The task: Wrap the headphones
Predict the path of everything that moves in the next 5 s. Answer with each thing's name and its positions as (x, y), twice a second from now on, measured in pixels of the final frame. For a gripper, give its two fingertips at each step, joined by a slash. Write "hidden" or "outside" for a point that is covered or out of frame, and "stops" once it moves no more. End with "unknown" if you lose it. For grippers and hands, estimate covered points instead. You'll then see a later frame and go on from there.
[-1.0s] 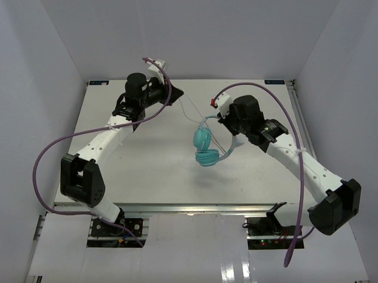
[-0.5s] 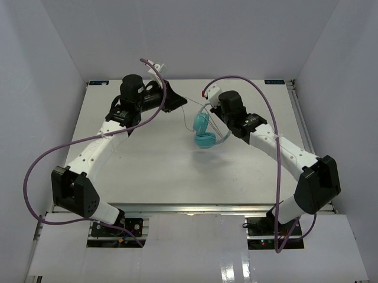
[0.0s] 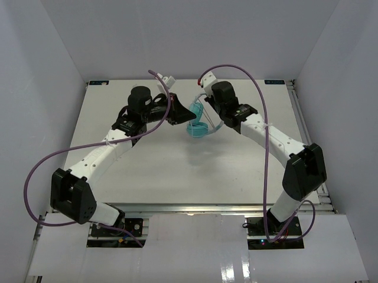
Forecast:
teal wired headphones: (203, 118) (205, 111) (205, 108) (205, 106) (205, 105) (206, 102) (205, 101) (204, 101) (204, 101) (205, 103) (207, 114)
robot's left gripper: (196, 116)/(196, 116) (208, 124)/(208, 124) (214, 125)/(215, 125) (214, 133)/(215, 133) (216, 132)/(217, 133) (217, 140)/(220, 141) (200, 151)/(210, 157) (207, 146)/(218, 158) (217, 139)/(220, 141) (209, 148)/(209, 148) (196, 143)/(196, 143)

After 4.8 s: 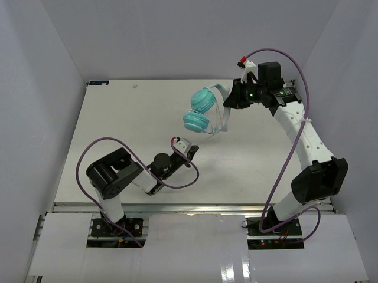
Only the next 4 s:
teal wired headphones: (206, 110) (208, 121) (209, 133) (208, 142) (207, 144) (205, 144) stops
robot's left gripper: (198, 146)/(198, 146) (192, 135)/(192, 135) (194, 137)/(194, 137) (193, 142)/(193, 142) (186, 138)/(188, 140) (169, 122)/(177, 128) (151, 121)/(167, 129) (152, 137)/(166, 145) (154, 147)/(165, 155)
robot's right gripper: (224, 104)/(226, 103) (226, 113)/(228, 112) (227, 121)/(228, 120) (221, 130)/(222, 129) (219, 130)/(220, 129) (215, 129)/(216, 127) (208, 128)/(216, 118) (235, 111)/(251, 101) (249, 124)/(270, 117)

